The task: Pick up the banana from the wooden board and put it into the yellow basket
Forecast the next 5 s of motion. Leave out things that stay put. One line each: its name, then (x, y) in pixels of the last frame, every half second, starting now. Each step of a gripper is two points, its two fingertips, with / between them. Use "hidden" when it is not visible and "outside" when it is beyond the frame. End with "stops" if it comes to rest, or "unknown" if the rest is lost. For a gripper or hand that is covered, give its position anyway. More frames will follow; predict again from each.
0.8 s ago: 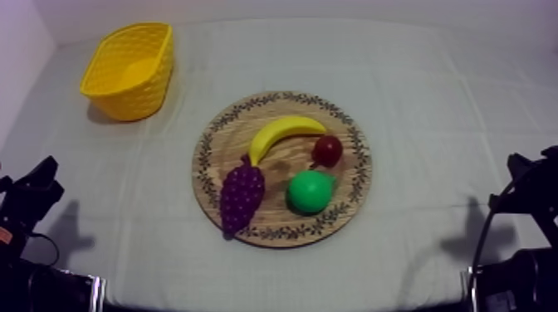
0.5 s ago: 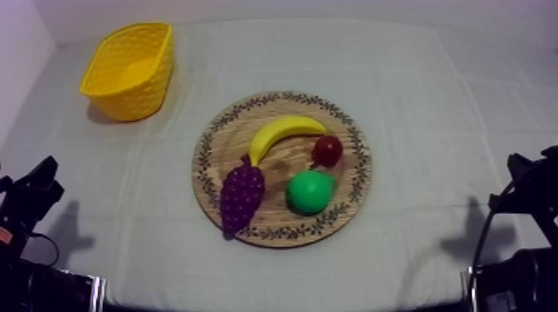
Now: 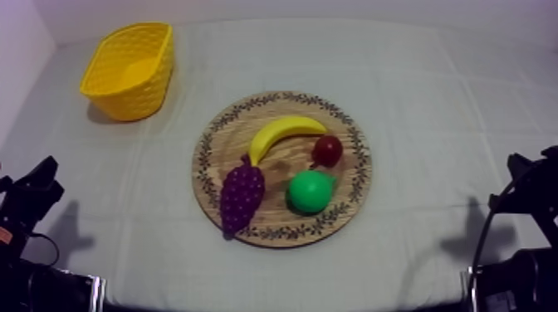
robot's left gripper: (54, 162)/(55, 162) (54, 162)/(55, 162) (55, 164)/(55, 164) (51, 132)/(52, 131) (100, 44)/(101, 44) (213, 45)/(213, 46) (252, 96)/(252, 96) (253, 112)/(268, 127) (248, 113)/(278, 142) (260, 114)/(289, 136) (264, 120)/(287, 140)

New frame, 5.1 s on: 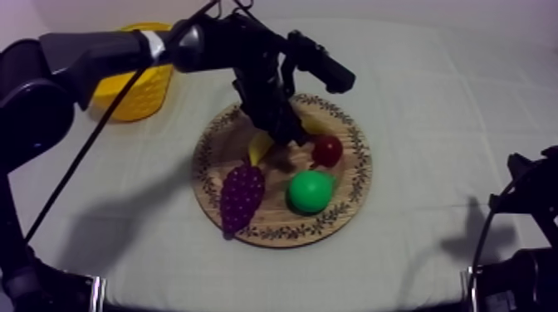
yellow toy banana: (282, 132) (290, 136) (230, 75) (170, 15) (132, 38) (134, 62) (135, 67) (137, 71) (138, 76) stops
robot's left gripper: (265, 124)/(287, 143) (277, 130)/(290, 144) (255, 85)/(270, 97) (162, 20)/(179, 25) (121, 47)/(137, 47) (126, 64)/(143, 63) (122, 67)/(144, 68) (117, 53)/(118, 53) (82, 97)/(82, 97) (70, 167)/(71, 167) (61, 174)/(61, 174)

